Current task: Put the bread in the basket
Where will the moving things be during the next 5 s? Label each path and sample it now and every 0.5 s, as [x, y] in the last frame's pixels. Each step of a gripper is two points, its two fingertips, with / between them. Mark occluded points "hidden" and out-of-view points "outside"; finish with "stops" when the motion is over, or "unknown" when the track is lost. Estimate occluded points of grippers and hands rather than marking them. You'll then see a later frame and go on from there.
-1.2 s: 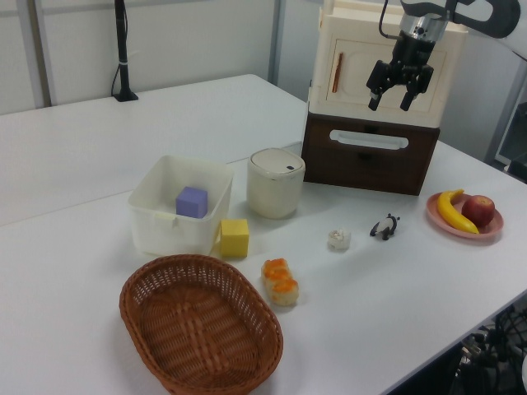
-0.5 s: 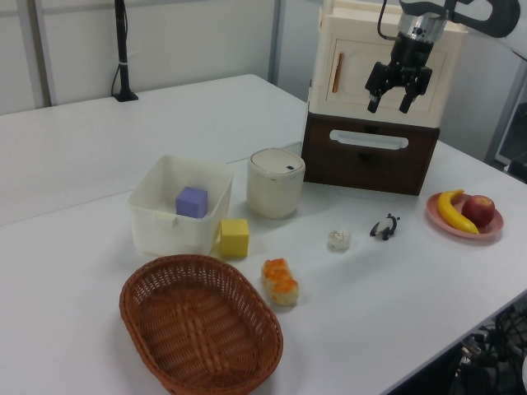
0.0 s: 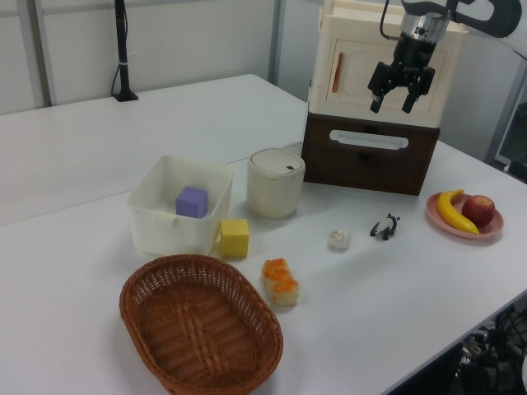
orange-topped bread roll: [280, 282] [280, 282] [280, 282] [280, 282] [280, 282] [280, 282] [280, 282] [279, 283] [290, 258] [272, 233] [238, 266]
gripper: [405, 113]/[375, 113] [409, 112]/[380, 114] [407, 116]/[377, 118] [390, 129]/[362, 132] [371, 149]/[344, 154] [330, 198]/[300, 207] [303, 243]/[269, 254] [290, 270]/[260, 281] [282, 260]/[276, 262] [275, 211]/[270, 212] [236, 247]/[219, 252]

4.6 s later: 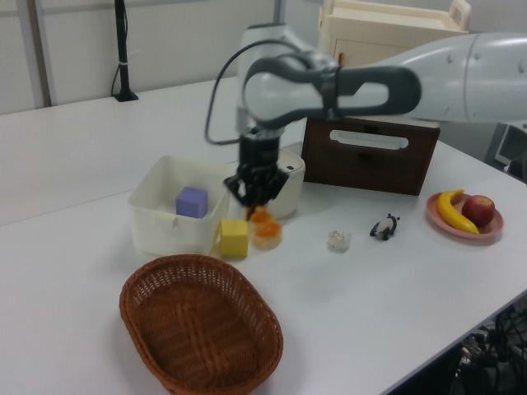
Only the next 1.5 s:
orange-topped bread roll: [264, 227] [228, 281] [157, 315] [157, 316]
gripper: [258, 221]/[253, 222] [234, 251]/[211, 259] [249, 232]/[209, 245] [327, 162]/[292, 170]

